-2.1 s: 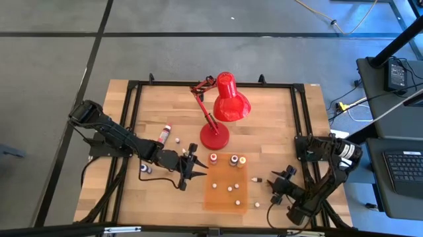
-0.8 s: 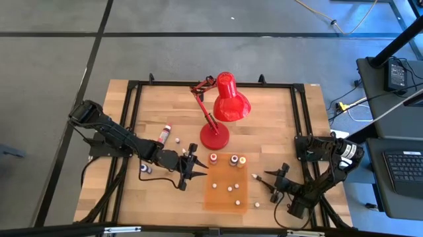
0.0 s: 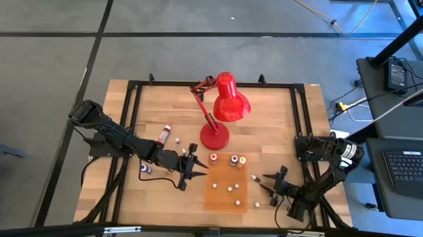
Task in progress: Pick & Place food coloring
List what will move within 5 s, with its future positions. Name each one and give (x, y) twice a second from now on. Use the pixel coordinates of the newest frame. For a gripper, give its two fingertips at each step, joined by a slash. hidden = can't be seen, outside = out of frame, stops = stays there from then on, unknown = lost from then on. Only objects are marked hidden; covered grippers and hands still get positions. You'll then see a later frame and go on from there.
small dark bottle with white cap: (256, 178) (256, 178) (256, 178) (256, 178) (256, 178) (256, 178) (258, 178) (241, 181) (225, 177) (215, 171) (212, 169)
robot's right gripper: (261, 186)/(264, 177) (259, 184)/(262, 176) (258, 183)/(261, 174) (257, 182)/(260, 174) (257, 182)/(260, 173) (258, 180)/(259, 176) (260, 179)/(261, 176) (247, 179)/(248, 176) (225, 179)/(226, 176) (216, 169)/(216, 165) (213, 169)/(213, 165)

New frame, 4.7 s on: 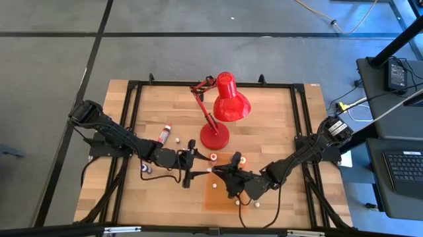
robot's left gripper: (211, 161)/(210, 172) (211, 164)/(210, 171) (211, 166)/(211, 168) (211, 167)/(211, 169) (215, 174)/(214, 176) (220, 183)/(219, 185) (214, 193)/(214, 195) stops
robot's right gripper: (214, 171)/(214, 167) (212, 167)/(213, 164) (213, 167)/(213, 164) (218, 171)/(220, 161) (236, 169)/(240, 156) (243, 173)/(245, 160) (247, 172)/(249, 160) stops

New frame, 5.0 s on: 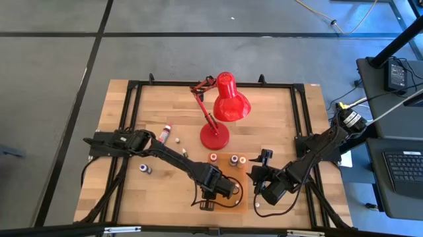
robot's left gripper: (212, 191)/(212, 194) (211, 190)/(211, 194) (206, 171)/(205, 175) (205, 175)/(204, 179) (202, 171)/(201, 175) stops
robot's right gripper: (247, 172)/(249, 160) (247, 173)/(249, 160) (248, 175)/(250, 163) (257, 202)/(254, 189) (260, 211)/(257, 197) (259, 210)/(256, 199) (258, 208)/(256, 202) (256, 204)/(256, 202) (240, 191)/(240, 189) (232, 197)/(231, 194) (232, 199)/(231, 196)

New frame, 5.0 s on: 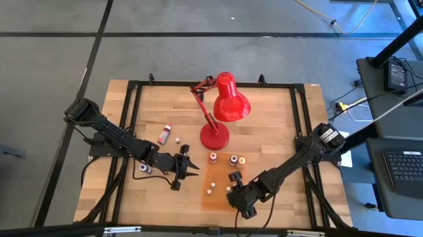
robot's left gripper: (200, 171)/(199, 174) (200, 171)/(199, 174) (191, 165)/(190, 169) (170, 150)/(172, 153) (154, 159)/(157, 160) (153, 160)/(155, 162) (153, 157)/(158, 161) (149, 160)/(155, 164) (142, 166)/(148, 169) (142, 167)/(147, 170) (156, 165)/(159, 168)
robot's right gripper: (232, 199)/(231, 196) (232, 200)/(231, 195) (242, 192)/(241, 187) (247, 179)/(247, 175) (243, 169)/(243, 164) stops

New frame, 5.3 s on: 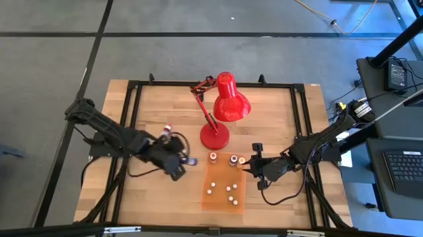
blue food coloring bottle: (188, 161) (204, 164) (219, 167) (223, 169) hidden hidden hidden (223, 163) stops
robot's left gripper: (183, 157)/(185, 161) (206, 163)/(206, 167) (213, 159)/(213, 164) (214, 159)/(215, 164) (215, 159)/(215, 164) (216, 159)/(216, 165) (216, 160)/(215, 165) (216, 158)/(216, 164) (216, 157)/(216, 164) (215, 163)/(214, 170) (219, 173)/(217, 180)
robot's right gripper: (242, 169)/(242, 165) (243, 169)/(242, 165) (243, 169)/(242, 165) (243, 169)/(242, 165) (243, 169)/(242, 165) (243, 169)/(242, 165) (237, 174)/(237, 169) (235, 179)/(234, 174) stops

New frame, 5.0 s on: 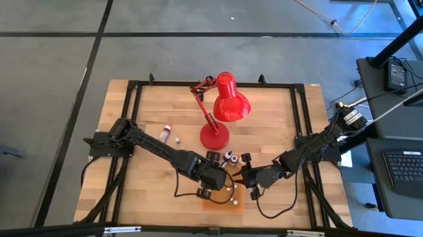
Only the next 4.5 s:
robot's left gripper: (219, 173)/(217, 180) (219, 179)/(217, 186) (211, 176)/(210, 183) (203, 163)/(202, 170) (197, 171)/(195, 178) (187, 161)/(185, 168) stops
robot's right gripper: (233, 180)/(232, 176) (230, 182)/(229, 178) (233, 169)/(233, 164) (237, 148)/(237, 143) (237, 155)/(236, 151) (232, 146)/(231, 141) (233, 150)/(232, 140) (231, 154)/(229, 145) stops

